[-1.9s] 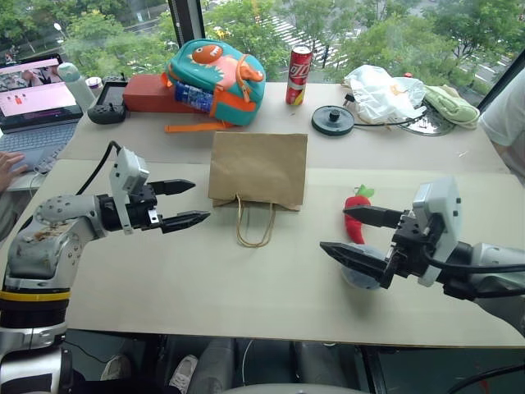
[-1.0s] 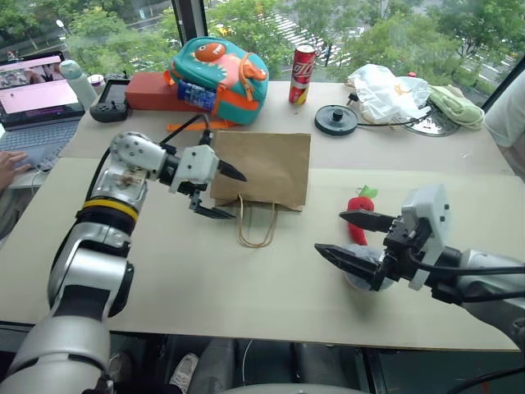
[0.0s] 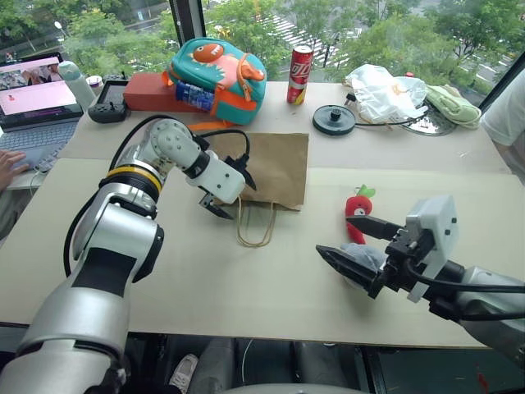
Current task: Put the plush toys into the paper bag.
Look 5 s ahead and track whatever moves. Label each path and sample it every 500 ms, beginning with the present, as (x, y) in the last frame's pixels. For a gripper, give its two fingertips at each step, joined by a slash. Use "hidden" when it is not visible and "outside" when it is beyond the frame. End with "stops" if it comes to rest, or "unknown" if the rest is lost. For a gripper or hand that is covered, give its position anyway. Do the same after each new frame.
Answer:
brown paper bag: (258, 172) (258, 172) (258, 172) (260, 176) (260, 179) (261, 179) (256, 177) (260, 176) (270, 179) (275, 180) (283, 188)
left gripper: (256, 191)/(234, 219) (250, 203)/(240, 214) (251, 202)/(247, 207) (257, 203)/(254, 206) (263, 199)/(260, 203) (265, 195)/(262, 199) (270, 191)/(267, 195) (270, 187)/(267, 191) (271, 187)/(268, 191) (275, 190)/(272, 194) (283, 198)/(280, 202)
right gripper: (316, 246)/(345, 218) (315, 246)/(345, 218) (312, 244)/(341, 216) (299, 257)/(326, 229) (275, 252)/(302, 233) (262, 218)/(279, 211) (259, 204)/(269, 199) (266, 203)/(273, 200) (274, 205)/(281, 202) (279, 203)/(289, 198) (288, 217)/(305, 209)

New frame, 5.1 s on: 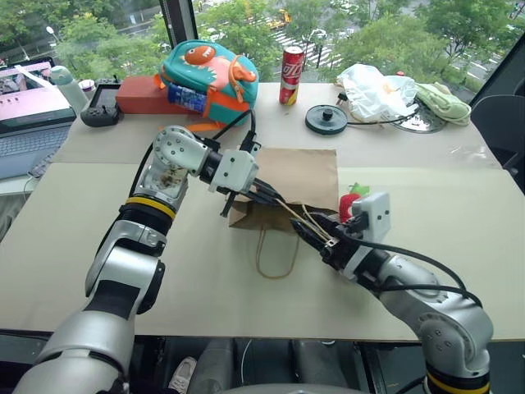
brown paper bag: (285, 190) (290, 195) (299, 190) (308, 184) (299, 185) (285, 185) (276, 185) (278, 185) (275, 185) (260, 184) (257, 185)
left gripper: (285, 200)/(281, 204) (288, 196)/(285, 200) (286, 197)/(283, 201) (283, 197)/(280, 201) (276, 197)/(273, 201) (270, 194)/(267, 198) (266, 193)/(264, 197) (272, 184)/(270, 188) (282, 168)/(281, 172) (287, 167)/(286, 171) (290, 184)/(288, 189)
right gripper: (290, 220)/(308, 213) (297, 210)/(312, 206) (300, 219)/(321, 212) (301, 231)/(329, 219) (289, 236)/(318, 227) (278, 232)/(307, 227) (274, 243)/(303, 238) (276, 247)/(298, 242) (281, 230)/(288, 228) (268, 221)/(275, 218) (262, 221)/(268, 217)

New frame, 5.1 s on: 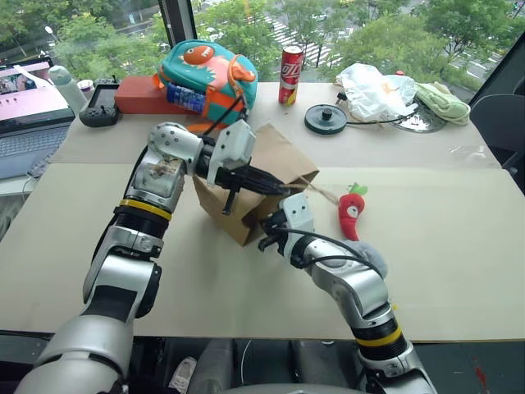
brown paper bag: (257, 185) (266, 195) (268, 197) (267, 196) (265, 193) (263, 190) (261, 188) (263, 189) (264, 189) (267, 189) (277, 191)
round gray plush toy: (363, 264) (363, 264) (363, 264) (363, 264) (363, 264) (363, 264) (361, 264) (364, 255) (388, 219) (338, 198) (294, 194)
left gripper: (290, 189)/(288, 194) (308, 190)/(305, 195) (300, 181)/(299, 185) (299, 170)/(297, 174) (293, 171)/(292, 175) (286, 171)/(285, 175) (282, 171)/(281, 175) (285, 169)/(284, 173) (289, 165)/(287, 169) (301, 161)/(300, 165) (315, 167)/(313, 172)
right gripper: (261, 222)/(267, 218) (258, 221)/(265, 216) (267, 225)/(274, 220) (269, 226)/(276, 221) (296, 233)/(312, 227) (330, 244)/(357, 236) (350, 261)/(381, 251) (346, 258)/(371, 247) (375, 221)/(390, 215) (322, 201)/(335, 195) (276, 203)/(290, 192)

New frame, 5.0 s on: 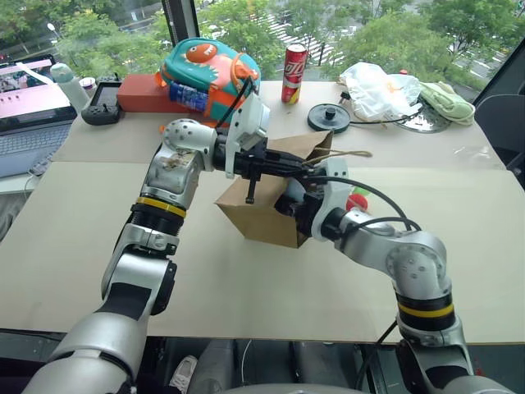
red chili pepper plush toy: (354, 213) (354, 213) (354, 213) (354, 213) (354, 213) (355, 212) (358, 206) (341, 205) (292, 198) hidden (281, 206)
round gray plush toy: (294, 194) hidden hidden (264, 209) (263, 209) (262, 209) (262, 209) hidden (262, 209) hidden hidden
right gripper: (276, 203)/(290, 192) (260, 198)/(276, 186) (280, 201)/(303, 191) (320, 209)/(350, 204) (330, 215)/(355, 210) (340, 219)/(359, 215) (348, 218)/(359, 214) (331, 218)/(342, 215) (270, 205)/(279, 199) (270, 204)/(284, 193) (291, 206)/(318, 200)

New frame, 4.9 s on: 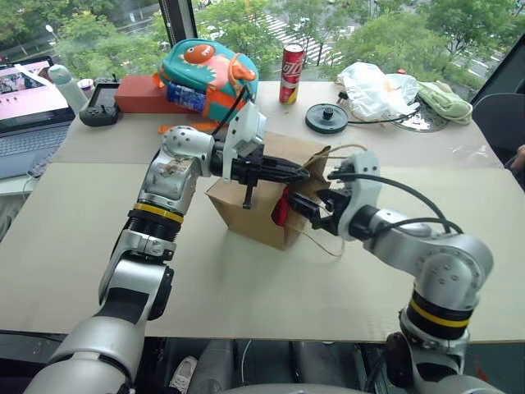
brown paper bag: (270, 191) (270, 191) (270, 191) (270, 192) (269, 193) (280, 189) (299, 182) (294, 185) (290, 188) (281, 182) (282, 182)
red chili pepper plush toy: (281, 206) (281, 206) (281, 206) (281, 206) (281, 207) (290, 199) (305, 186) (304, 190) (303, 194) (294, 190) (295, 190)
left gripper: (310, 172)/(308, 177) (309, 172)/(308, 176) (310, 172)/(308, 176) (310, 172)/(309, 176) (311, 172)/(309, 176) (313, 166)/(312, 170) (317, 155)/(316, 160) (305, 150)/(304, 154) (296, 146)/(298, 155) (277, 134)/(291, 164) (255, 157)/(268, 187)
right gripper: (288, 197)/(315, 192) (304, 240)/(330, 232) (287, 259)/(314, 259) (302, 243)/(319, 245) (318, 226)/(326, 227) (331, 193)/(337, 192) (349, 144)/(354, 143) (332, 141)/(337, 140) (315, 150)/(326, 147) (308, 163)/(346, 158) (306, 181)/(329, 177)

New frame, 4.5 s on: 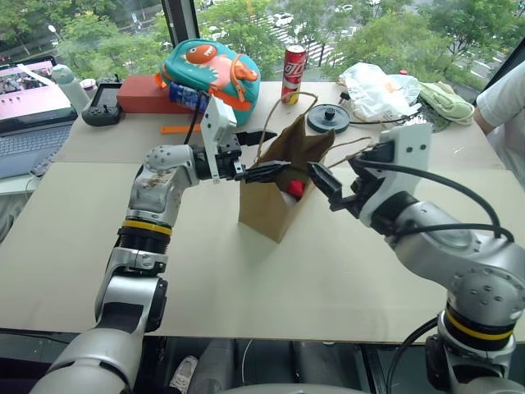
brown paper bag: (281, 182) (282, 182) (284, 181) (277, 183) (282, 186) (285, 187) (297, 180) (288, 197) (277, 218) (266, 239) (263, 238)
red chili pepper plush toy: (294, 190) (295, 190) (296, 190) (284, 186) hidden hidden hidden hidden hidden hidden hidden
left gripper: (277, 134)/(291, 164) (255, 157)/(268, 187) (232, 181)/(244, 210) (244, 188)/(258, 220) (262, 189)/(276, 222) (259, 197)/(267, 215) (262, 185)/(262, 189) (249, 197)/(250, 200) (233, 212)/(233, 216) (217, 227)/(217, 231) (203, 212)/(204, 223)
right gripper: (308, 163)/(346, 158) (306, 181)/(329, 177) (304, 198)/(312, 196) (281, 198)/(285, 195) (272, 195)/(277, 192) (270, 198)/(275, 195) (272, 197)/(276, 195) (300, 199)/(304, 196) (332, 203)/(336, 201) (364, 208)/(367, 205) (365, 206)/(368, 203)

